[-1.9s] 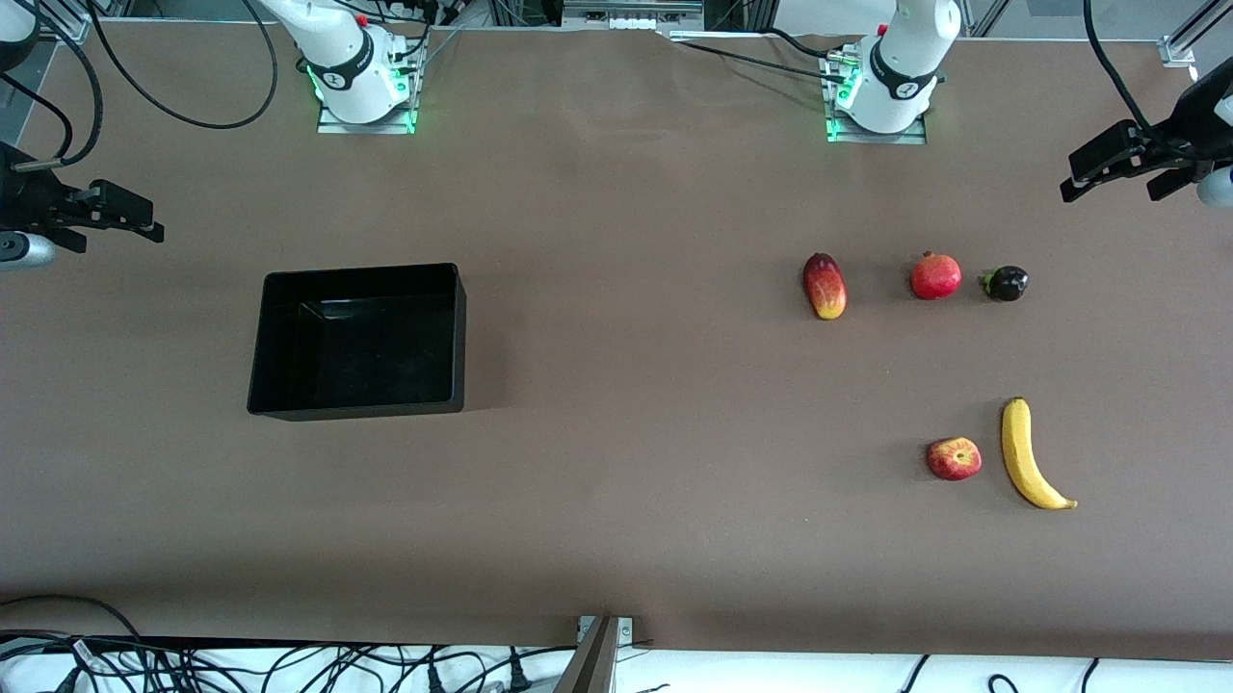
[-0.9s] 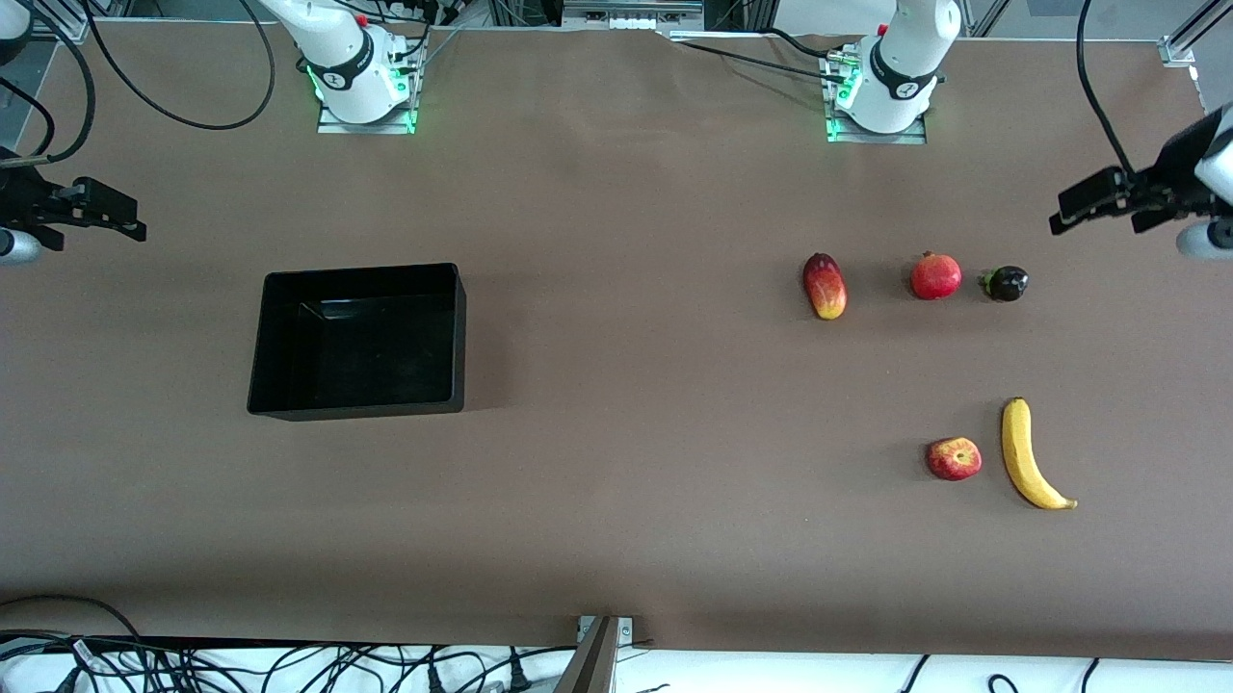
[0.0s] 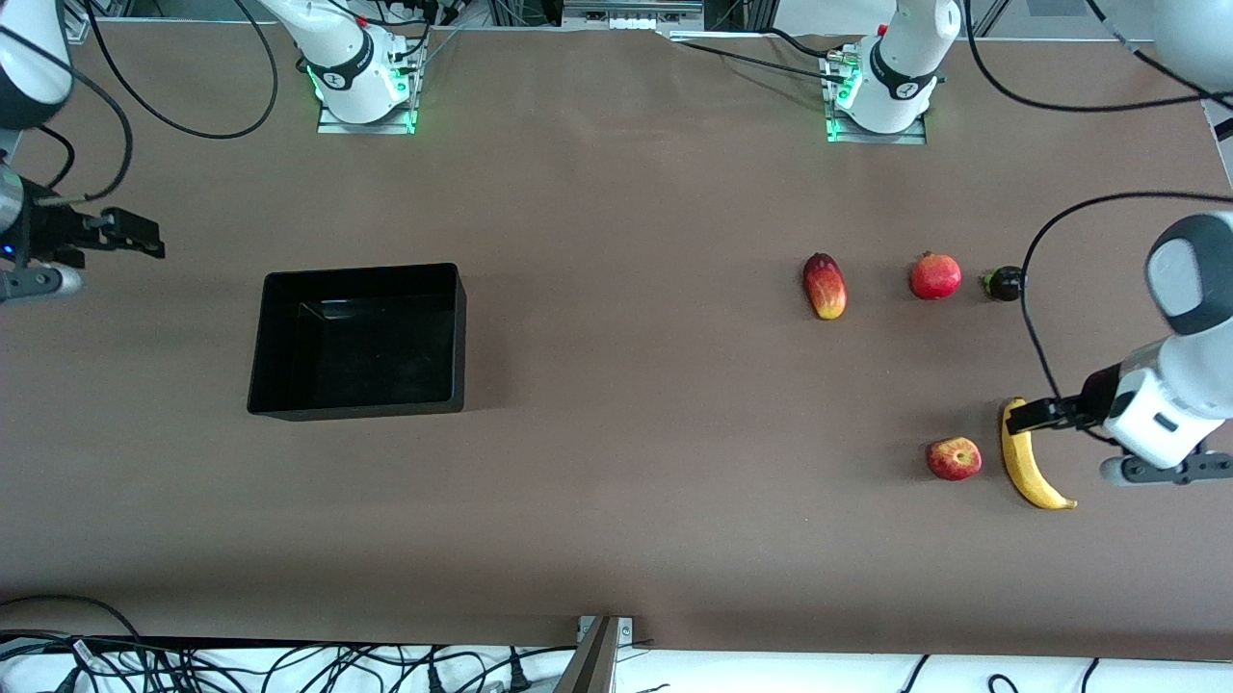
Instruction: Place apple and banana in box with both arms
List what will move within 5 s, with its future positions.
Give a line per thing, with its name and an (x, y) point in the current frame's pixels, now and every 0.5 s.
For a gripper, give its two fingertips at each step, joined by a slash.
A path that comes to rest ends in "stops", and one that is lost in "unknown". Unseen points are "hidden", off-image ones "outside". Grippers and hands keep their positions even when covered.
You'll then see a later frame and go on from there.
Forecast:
black box: (358, 341) (358, 341) (358, 341) (359, 341) (378, 352) (397, 363) (509, 366) (628, 379) (674, 382) (689, 377) (703, 372)
red-yellow apple: (954, 458) (954, 458) (954, 458) (954, 458) (953, 457) (952, 456) (950, 452) (951, 433) (895, 404) (808, 375) (721, 345)
robot's left gripper: (1014, 428)/(1077, 423) (997, 465)/(1059, 459) (980, 481)/(1037, 472) (963, 491)/(1016, 479) (937, 484)/(987, 473) (932, 480)/(982, 469) (939, 476)/(970, 469) (944, 460)/(975, 450) (890, 419)/(922, 406) (748, 370)/(778, 354) (711, 365)/(737, 347)
robot's right gripper: (87, 263)/(160, 254) (161, 316)/(223, 312) (220, 326)/(275, 322) (256, 319)/(291, 316) (277, 319)/(280, 319) (295, 345)/(297, 345) (407, 340)/(409, 340) (543, 330)/(546, 331) (612, 338)/(615, 338) (620, 339)/(622, 339) (572, 356)/(610, 359)

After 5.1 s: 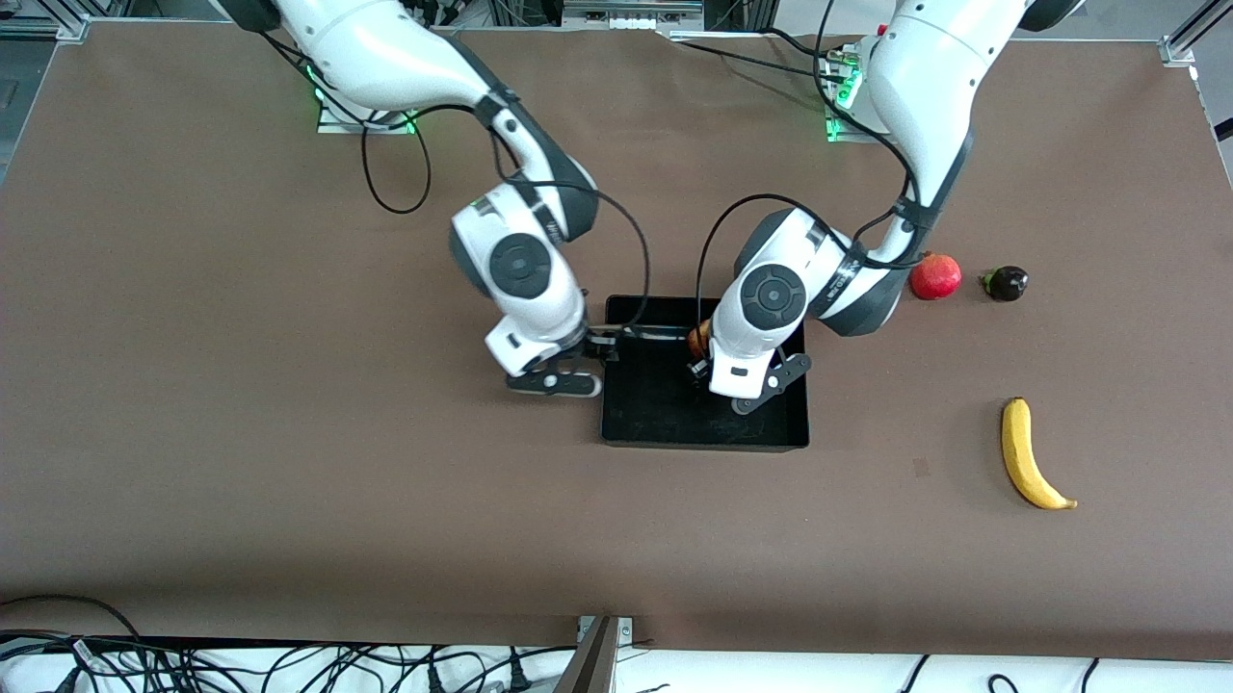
red-yellow apple: (709, 341) (692, 338) (675, 336) stops
yellow banana: (1029, 456) (1029, 456) (1029, 456) (1029, 456) (1029, 456) (1029, 456) (1029, 456) (1029, 456) (1023, 452) (1015, 446) (1006, 441)
robot's left gripper: (706, 366)/(731, 347) (682, 359)/(707, 342) (664, 360)/(688, 344) (663, 357)/(687, 341) (661, 365)/(696, 340) (731, 393)/(777, 361) (918, 428)/(973, 408) (992, 441)/(1049, 434) (1005, 444)/(1062, 444) (1002, 451)/(1035, 451) (999, 441)/(1018, 441)
robot's right gripper: (558, 357)/(601, 360) (427, 353)/(487, 355) (281, 352)/(343, 349) (137, 274)/(210, 269) (92, 218)/(166, 210) (115, 227)/(187, 218) (118, 213)/(190, 201) (103, 205)/(177, 192) (76, 203)/(152, 191) (45, 221)/(124, 213) (47, 227)/(125, 219)

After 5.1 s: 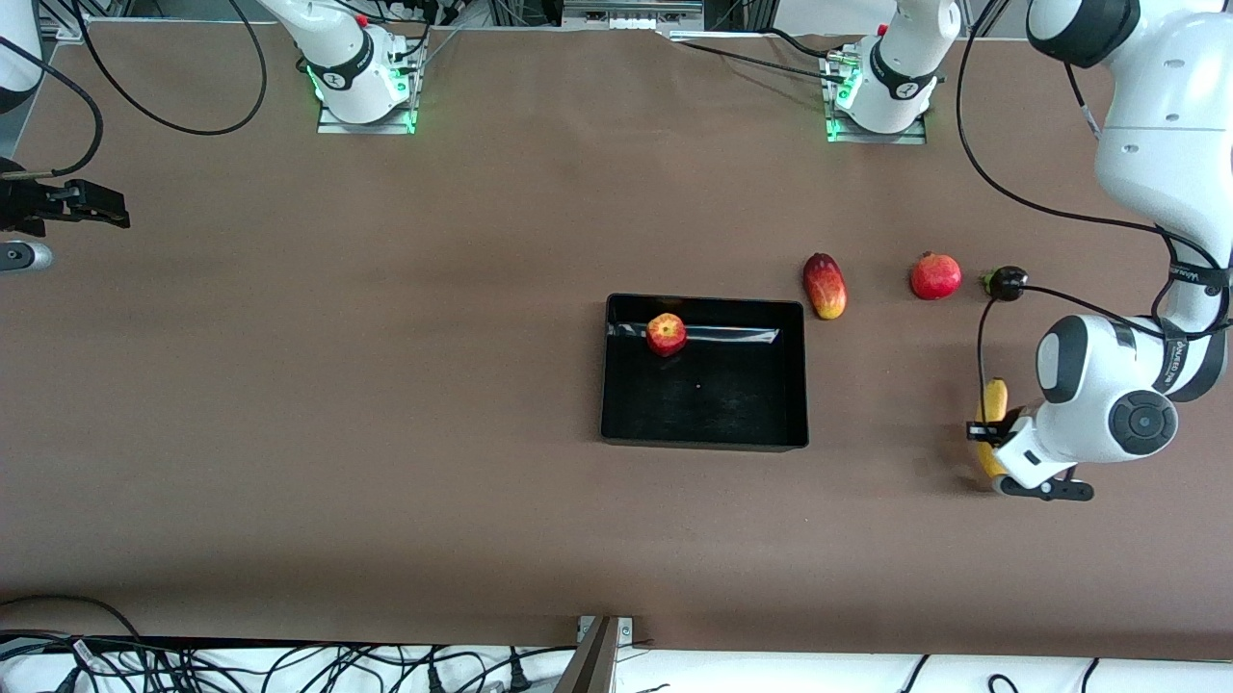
yellow banana: (1004, 439) (914, 401) (805, 360) (752, 349) (744, 366) (744, 383) (747, 390) stops
robot's left gripper: (980, 430)/(1000, 431) (886, 395)/(906, 396) (773, 361)/(793, 360) (713, 343)/(732, 343) (720, 366)/(739, 365) (723, 382)/(741, 382) (727, 390)/(745, 389) (727, 396)/(751, 394) (728, 390)/(777, 379) (750, 371)/(803, 357) (840, 353)/(902, 346)
robot's right gripper: (45, 228)/(123, 220) (24, 248)/(102, 246) (11, 248)/(86, 254) (17, 251)/(91, 256) (11, 266)/(87, 271) (54, 248)/(128, 248) stops

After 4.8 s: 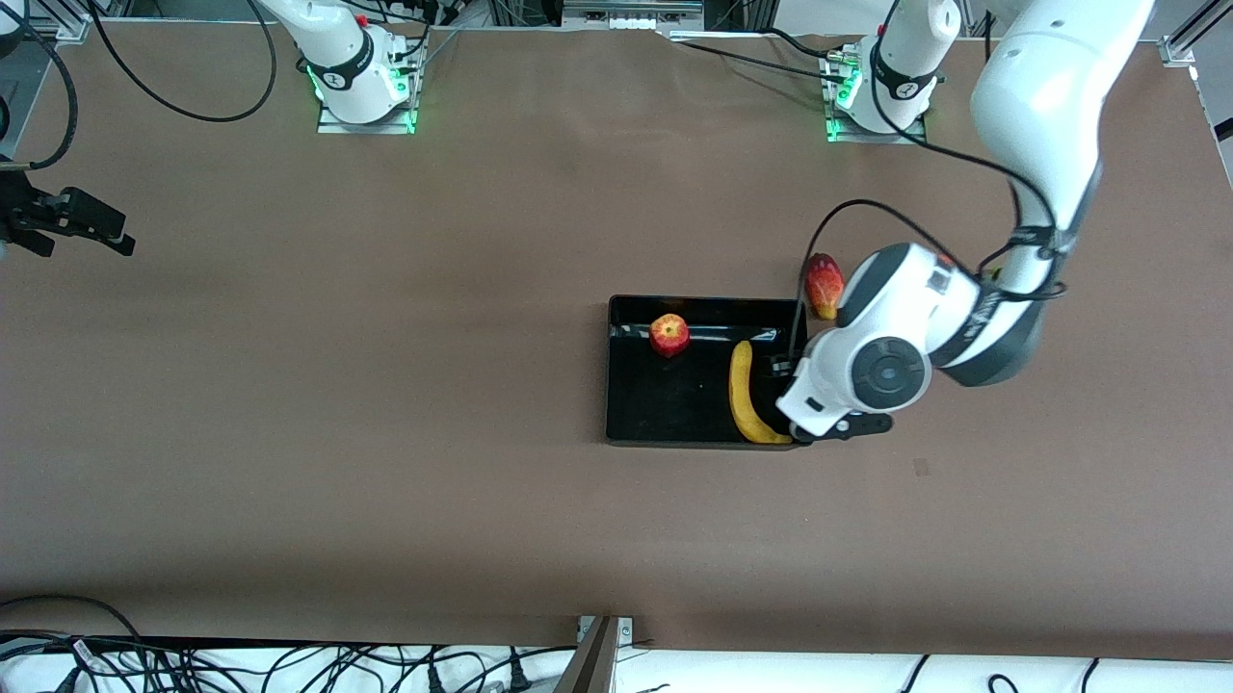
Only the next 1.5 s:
robot's left gripper: (782, 359)/(840, 350) (928, 338)/(997, 330) (1092, 270)/(1179, 257) (1137, 219)/(1226, 201)

